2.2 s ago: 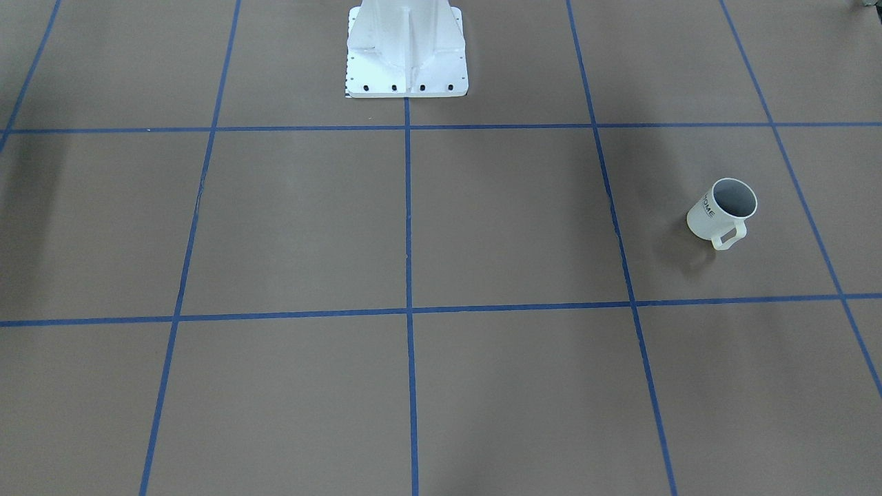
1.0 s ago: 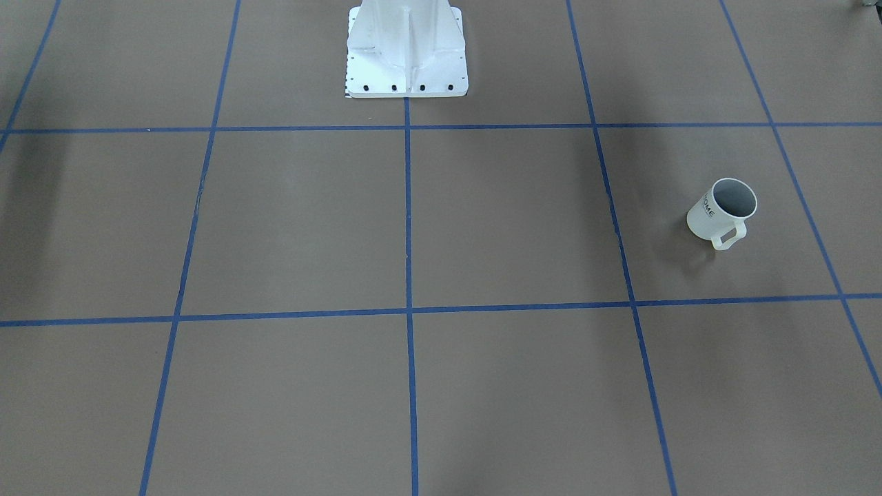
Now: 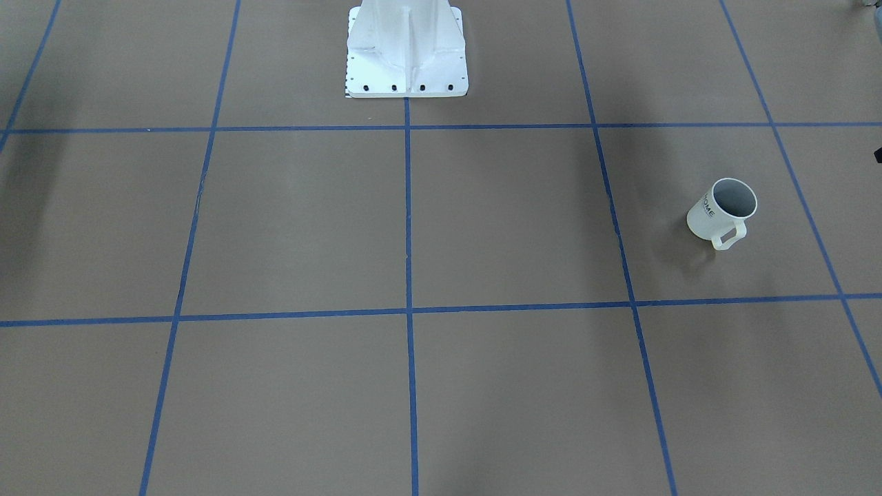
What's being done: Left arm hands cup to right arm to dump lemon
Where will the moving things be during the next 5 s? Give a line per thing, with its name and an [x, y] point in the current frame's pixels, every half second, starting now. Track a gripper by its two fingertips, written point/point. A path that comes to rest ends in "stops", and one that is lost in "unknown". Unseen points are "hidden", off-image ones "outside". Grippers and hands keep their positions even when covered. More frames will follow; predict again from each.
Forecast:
white mug: [721, 214] [721, 214] [721, 214] [721, 214] [712, 213] [689, 213] [667, 212] [567, 212] [483, 223] [452, 230] [440, 233]
yellow-green lemon: hidden hidden hidden hidden hidden hidden hidden hidden [458, 229] [449, 231] [437, 234]
robot's left gripper: outside/[879, 156] [857, 180]/[810, 177] [802, 188]/[758, 186] [785, 188]/[742, 189] [766, 196]/[724, 197] [738, 204]/[723, 204] [692, 200]/[690, 200] [598, 195]/[596, 195] [503, 200]/[501, 201] [469, 210]/[467, 210] [461, 211]/[459, 212]
robot's right gripper: outside outside outside outside outside outside outside outside [118, 281]/[49, 308] [247, 263]/[186, 290] [336, 227]/[282, 251]

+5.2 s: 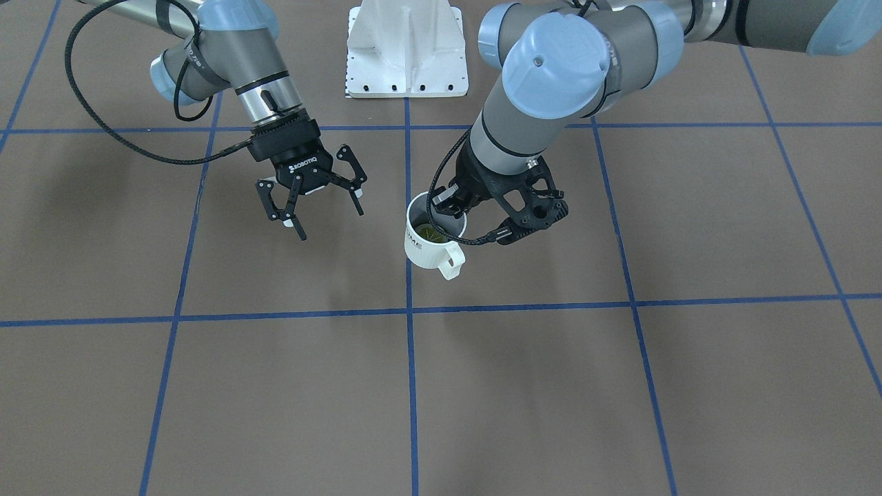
white mug: [434, 234] [430, 239] [426, 244] [417, 240] [404, 226] [392, 213] [386, 201] [381, 193] stops
yellow-green lemon: [431, 236] [429, 241] [426, 246] [417, 241] [404, 227] [392, 214] [387, 204] [383, 196] [382, 194] stops
robot's left gripper: [460, 211]/[458, 211] [458, 212]/[456, 213] [448, 223]/[446, 224] [432, 215]/[430, 216] [416, 199]/[414, 200] [415, 186]/[413, 188] [406, 175]/[405, 176] [402, 170]/[401, 171] [401, 167]/[399, 168] [404, 165]/[395, 171] [422, 136]/[377, 162]
robot's right gripper: [360, 215]/[307, 239] [380, 202]/[329, 225] [395, 188]/[343, 208] [404, 185]/[352, 201] [414, 183]/[361, 200] [412, 186]/[359, 203] [410, 190]/[357, 206] [409, 193]/[356, 209] [408, 195]/[356, 210] [408, 195]/[361, 210] [412, 190]/[364, 207]

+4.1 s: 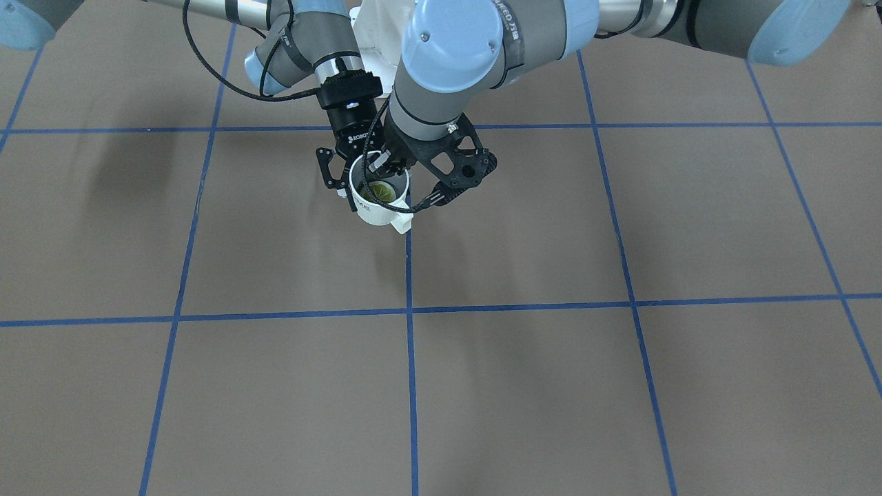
white mug: [379, 190] [380, 188] [379, 187] [338, 194] [235, 217] [129, 240] [54, 243] [10, 225] hidden hidden hidden
yellow-green lemon: [382, 193] [382, 190] [381, 188] [342, 199] hidden hidden hidden hidden hidden hidden hidden
robot's left gripper: [401, 167]/[399, 168] [406, 161]/[391, 171] [432, 131]/[380, 159] [474, 151]/[423, 181] [494, 163]/[443, 194] [517, 179]/[466, 208] [584, 208]/[531, 233] [621, 225]/[569, 249] [640, 233]/[585, 252] stops
robot's right gripper: [408, 196]/[358, 211] [409, 194]/[361, 209] [413, 189]/[365, 206] [378, 198]/[329, 218] [281, 245]/[225, 261] [159, 264]/[98, 273] [108, 260]/[49, 268] [53, 233]/outside outside outside outside

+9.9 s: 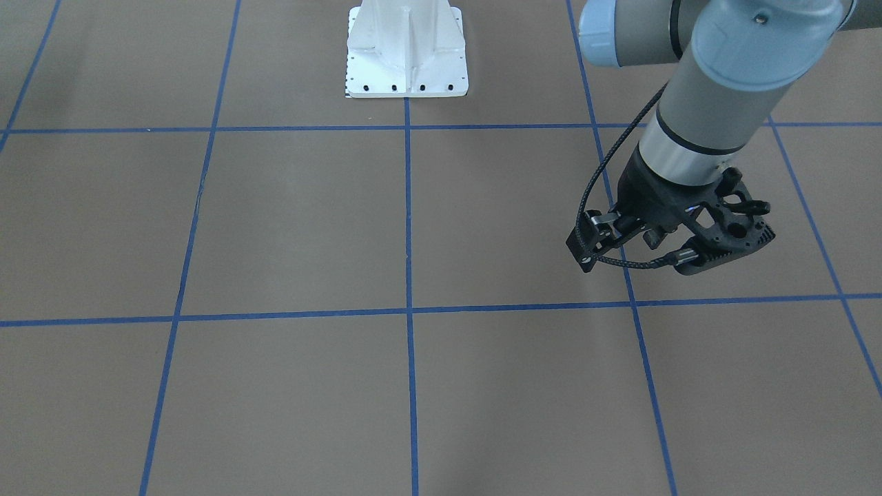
robot's left gripper: [653, 239]/[592, 260] [656, 241]/[595, 262] [657, 241]/[595, 262] [658, 240]/[595, 263] [657, 240]/[594, 262] [656, 239]/[592, 261] [654, 238]/[590, 261] [655, 240]/[591, 263] [651, 252]/[587, 273] [636, 271]/[571, 291] [593, 296]/[526, 317]
robot's right gripper: outside outside outside outside outside outside outside outside outside outside [194, 395]/[136, 404]

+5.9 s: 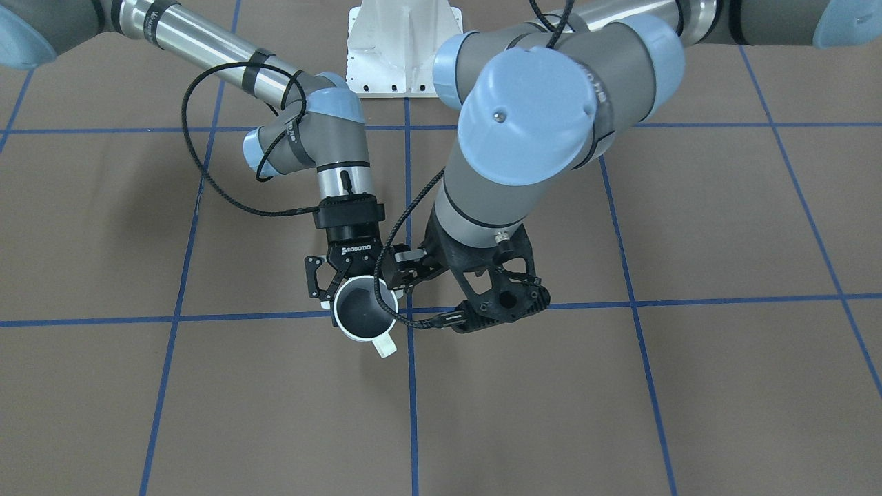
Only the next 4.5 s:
white mug: [365, 310] [372, 303] [379, 296] [386, 288] [385, 287] [384, 287] [384, 286] [384, 286] [387, 289] [395, 299]
robot's left gripper: [481, 268]/[415, 283] [452, 268]/[395, 281] [439, 261]/[391, 272] [434, 259]/[389, 269] [431, 260]/[393, 269] [425, 264]/[402, 269] [424, 265]/[405, 270] [416, 267]/[413, 268] [417, 269]/[415, 269] [433, 284]/[430, 285]
robot's right gripper: [392, 319]/[338, 328] [420, 294]/[367, 302] [418, 293]/[364, 299] [418, 293]/[363, 299] [417, 293]/[362, 299] [416, 293]/[361, 299] [417, 292]/[361, 298] [419, 290]/[360, 297] [417, 286]/[357, 293] [416, 272]/[357, 281]

